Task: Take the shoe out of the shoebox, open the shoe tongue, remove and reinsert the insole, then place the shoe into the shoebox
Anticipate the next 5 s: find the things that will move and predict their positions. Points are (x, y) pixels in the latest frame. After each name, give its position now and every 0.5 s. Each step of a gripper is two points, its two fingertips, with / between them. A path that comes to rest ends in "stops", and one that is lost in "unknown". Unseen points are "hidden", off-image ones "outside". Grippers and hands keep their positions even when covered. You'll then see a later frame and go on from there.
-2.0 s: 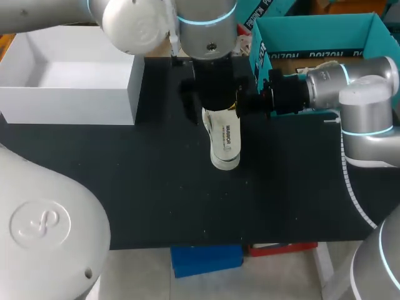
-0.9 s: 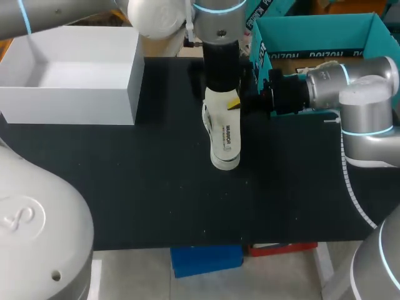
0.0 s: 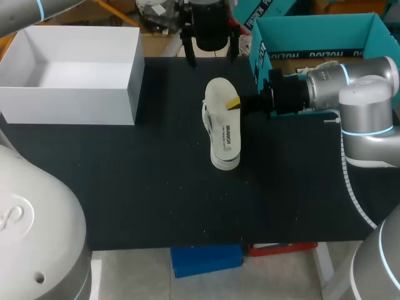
robot's left gripper: (231, 58)/(199, 63) (232, 68)/(198, 73) (233, 102)/(196, 105) (233, 116)/(197, 123) (216, 116)/(185, 129) (213, 116)/(184, 131) (204, 112)/(180, 129) (190, 117)/(178, 136) (186, 119)/(182, 139) (208, 119)/(207, 139) (225, 115)/(224, 123)

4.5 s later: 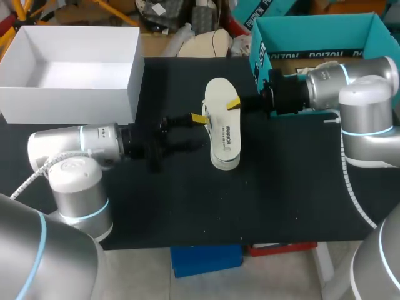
white insole: (224, 119) (224, 119) (224, 119) (212, 131) (200, 143) (193, 153) (189, 162) (198, 160) (208, 158) (215, 152) (221, 146)
robot's left gripper: (208, 119)/(207, 139) (225, 115)/(224, 123) (233, 113)/(233, 114) (228, 120)/(228, 122) (213, 146)/(212, 148) (203, 144)/(202, 146) (199, 160)/(198, 162) (205, 167)/(203, 169) (216, 159)/(215, 161) (225, 157)/(224, 158) (227, 144)/(226, 146)
robot's right gripper: (227, 108)/(227, 109) (227, 108)/(227, 109) (227, 108)/(227, 109) (235, 108)/(239, 118) (245, 116)/(262, 133) (246, 119)/(265, 135) (248, 125)/(269, 138) (255, 127)/(277, 140) stops

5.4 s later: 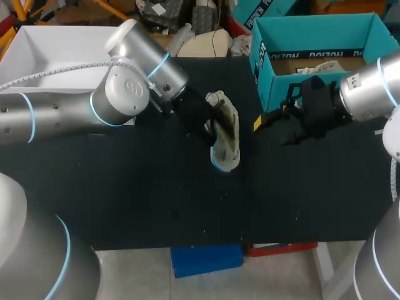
white insole: (223, 146) (222, 147) (222, 143) (223, 138) (224, 134) (225, 133) (226, 134) (223, 136) stops
robot's left gripper: (236, 136)/(227, 143) (239, 134)/(217, 152) (225, 148)/(220, 153) (222, 145)/(221, 146) (223, 135)/(222, 136) (224, 136)/(223, 137) (225, 140)/(224, 141) (223, 140)/(222, 141) (225, 143)/(223, 144) (240, 123)/(221, 131) (237, 126)/(218, 132)

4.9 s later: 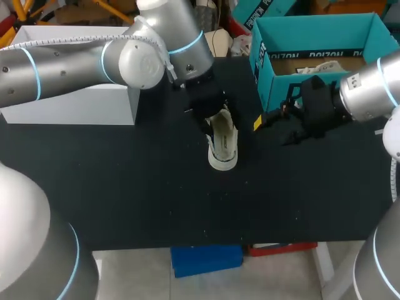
robot's left gripper: (239, 123)/(216, 132) (226, 137)/(224, 137) (222, 149)/(222, 149) (231, 139)/(231, 139) (219, 94)/(219, 94) (212, 96)/(212, 96) (226, 114)/(226, 114) (228, 104)/(218, 115) (197, 98)/(183, 124) stops

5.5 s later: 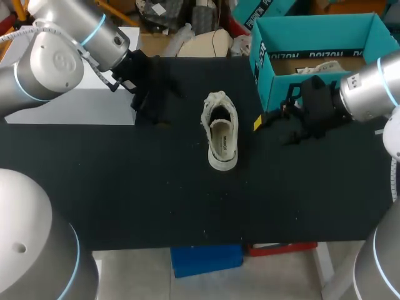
white and black sneaker: (221, 131) (221, 131) (221, 131) (221, 131) (221, 131) (221, 131) (221, 131) (221, 131) (225, 126) (231, 120) (242, 100)
white insole: (222, 135) (222, 135) (222, 135) (222, 135) (222, 135) (222, 135) (222, 135) (222, 135) (228, 130) (235, 125) hidden
robot's left gripper: (185, 95)/(174, 121) (165, 96)/(155, 122) stops
robot's right gripper: (256, 127)/(277, 140) (256, 127)/(277, 140) (248, 117)/(274, 127) (228, 106)/(259, 111) (225, 108)/(256, 107) (222, 114)/(244, 112) (232, 123)/(249, 121) (231, 127)/(248, 125) (236, 132)/(244, 131) (241, 121)/(242, 120) (261, 72)/(261, 71)

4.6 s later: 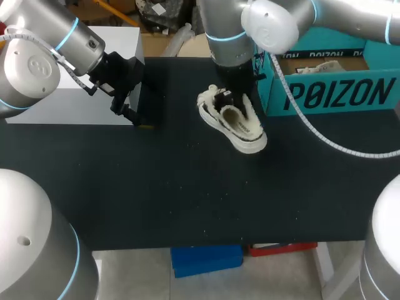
white and black sneaker: (233, 119) (244, 95) (263, 70) (312, 47) (349, 21) (339, 20) (324, 34) (319, 49) (316, 57) (314, 60) (314, 60)
robot's right gripper: (246, 113)/(247, 113) (261, 67)/(261, 67) (263, 66)/(264, 65) (311, 37)/(311, 36) (346, 9)/(346, 8) (336, 9)/(336, 9) (323, 24)/(323, 23) (318, 39)/(318, 38) (313, 50)/(313, 49) (317, 40)/(317, 38) (318, 35)/(319, 26)

